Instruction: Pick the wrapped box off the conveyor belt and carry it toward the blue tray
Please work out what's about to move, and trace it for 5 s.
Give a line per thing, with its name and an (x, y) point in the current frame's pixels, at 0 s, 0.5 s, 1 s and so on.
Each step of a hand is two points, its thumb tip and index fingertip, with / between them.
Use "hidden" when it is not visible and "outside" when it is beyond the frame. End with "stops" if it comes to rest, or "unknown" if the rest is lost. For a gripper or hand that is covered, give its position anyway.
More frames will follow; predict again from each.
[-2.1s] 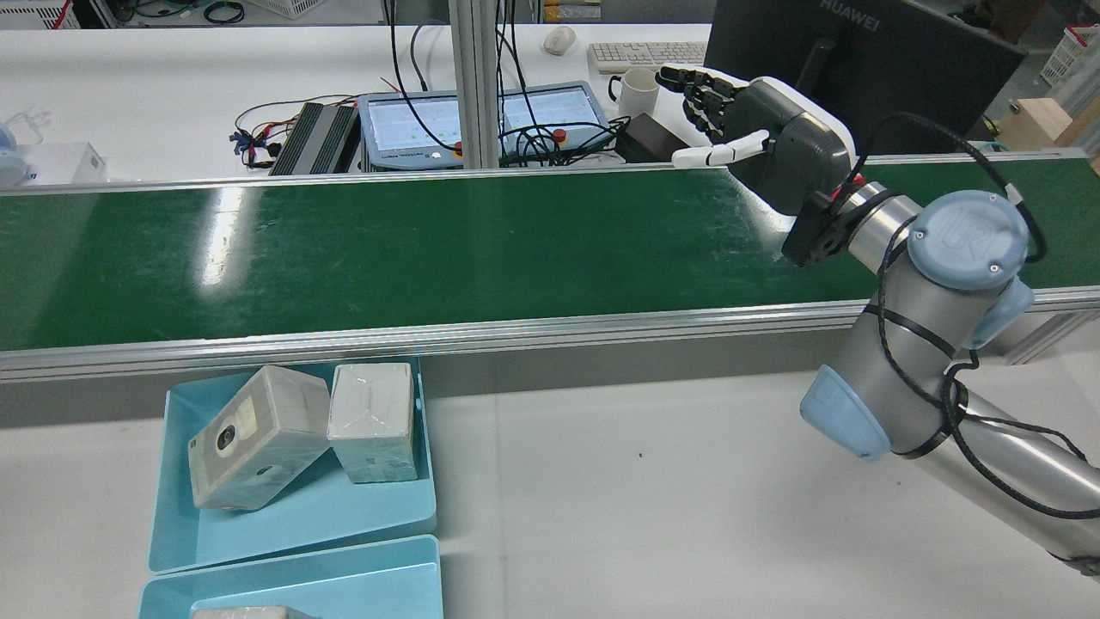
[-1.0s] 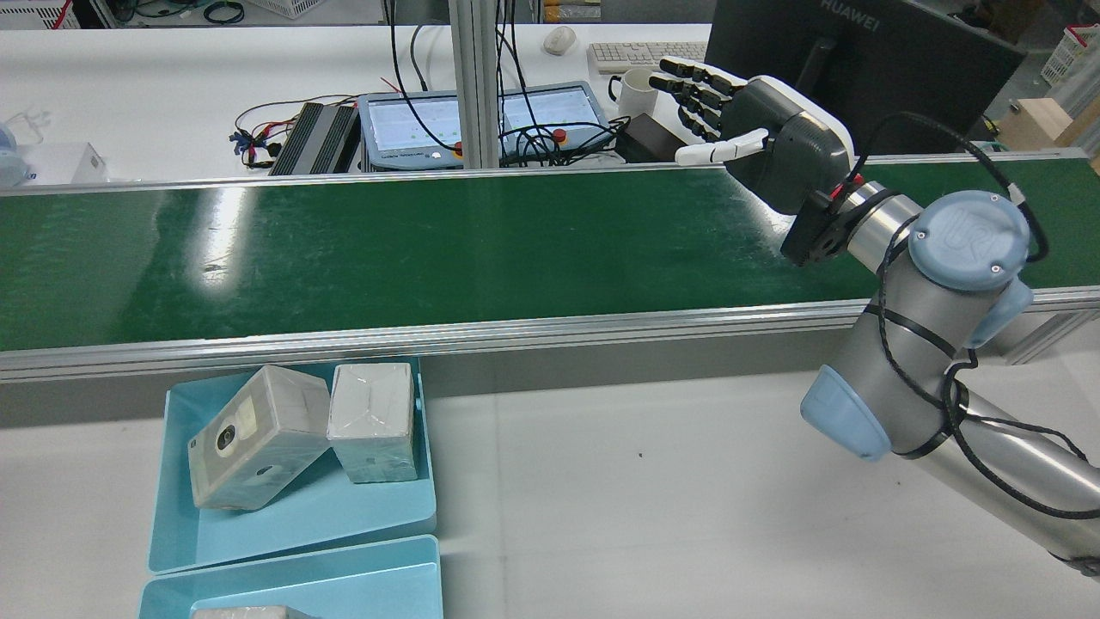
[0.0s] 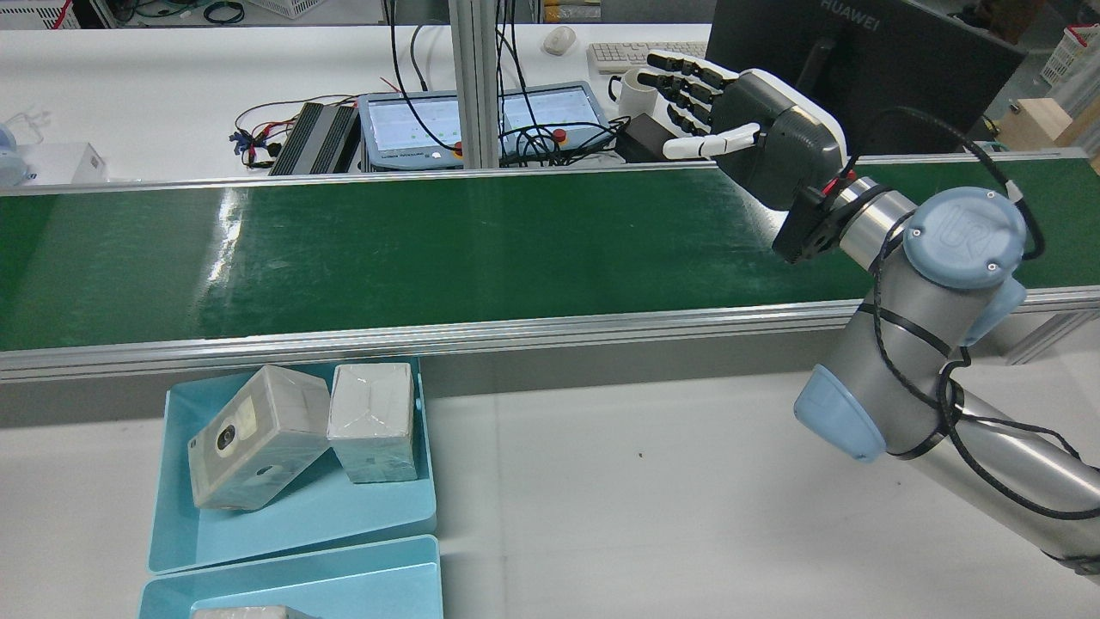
white plastic-wrapped box: hidden hidden hidden (4, 243) (14, 234) (28, 226) (51, 220) (76, 218) (105, 217) (140, 215) (177, 213)
five-fingered robot hand: (665, 150)/(638, 76) (664, 149)/(637, 73) (662, 149)/(635, 72) (659, 152)/(631, 77) (657, 155)/(629, 81) (656, 156)/(627, 82) (655, 155)/(625, 81) (654, 155)/(623, 78) (664, 169)/(615, 95) (646, 183)/(594, 114) (599, 190)/(566, 123)

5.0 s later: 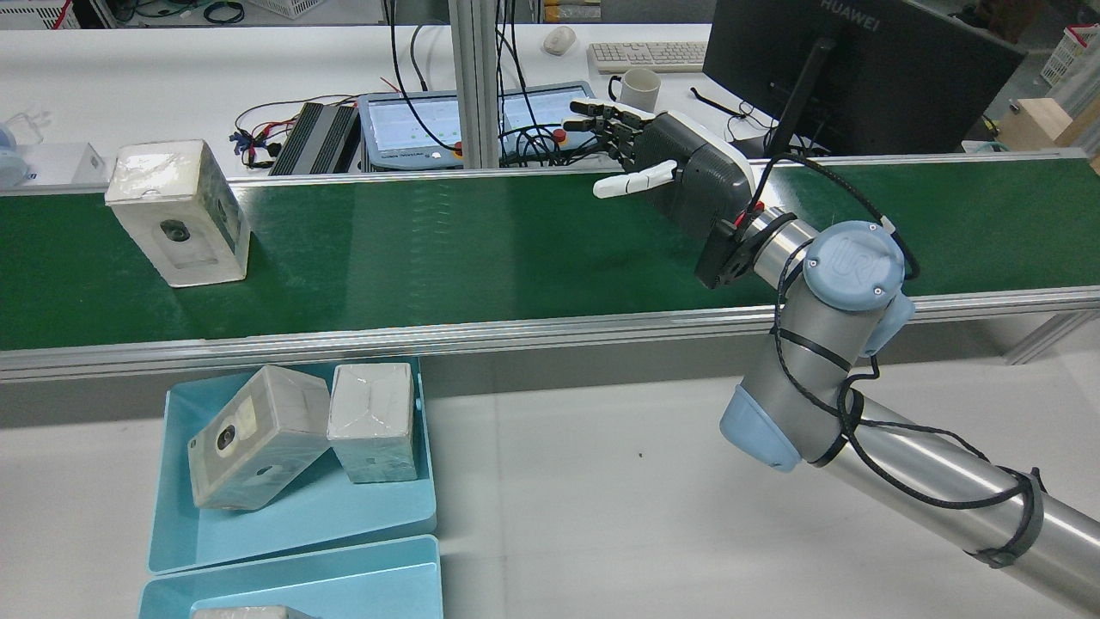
white plastic-wrapped box: (181, 213) (216, 212) (251, 210) (286, 208) (321, 206) (353, 205) (386, 204) (421, 202) (455, 201) (487, 199) (510, 200)
five-fingered robot hand: (595, 191)/(564, 124) (595, 191)/(564, 124) (601, 183)/(570, 112) (598, 192)/(569, 122) (593, 202)/(566, 131) (589, 210)/(560, 139) (581, 217)/(553, 145) (569, 221)/(545, 151) (552, 224)/(531, 155) (526, 223)/(514, 150) (510, 222)/(510, 144)

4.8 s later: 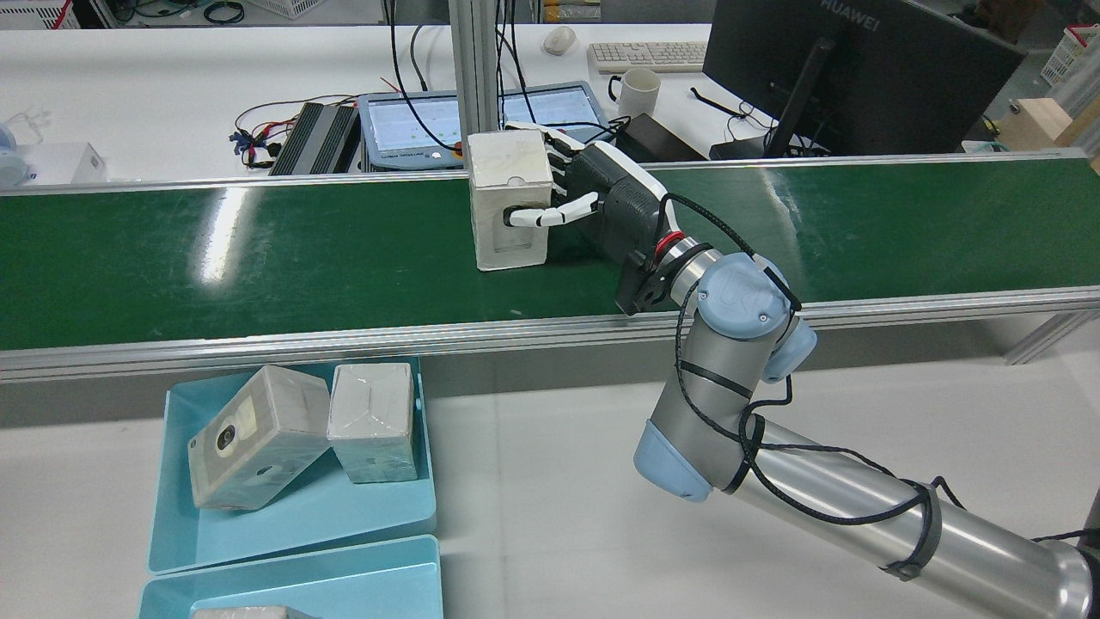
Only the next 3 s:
white plastic-wrapped box: (509, 199) (512, 201) (475, 187) (375, 288) (316, 384) (273, 462) (244, 506)
five-fingered robot hand: (511, 218)/(509, 141) (508, 230)/(512, 149) (466, 200)/(484, 123) (364, 305)/(385, 208) (306, 419)/(321, 298) (291, 479)/(292, 320) (294, 490)/(282, 299)

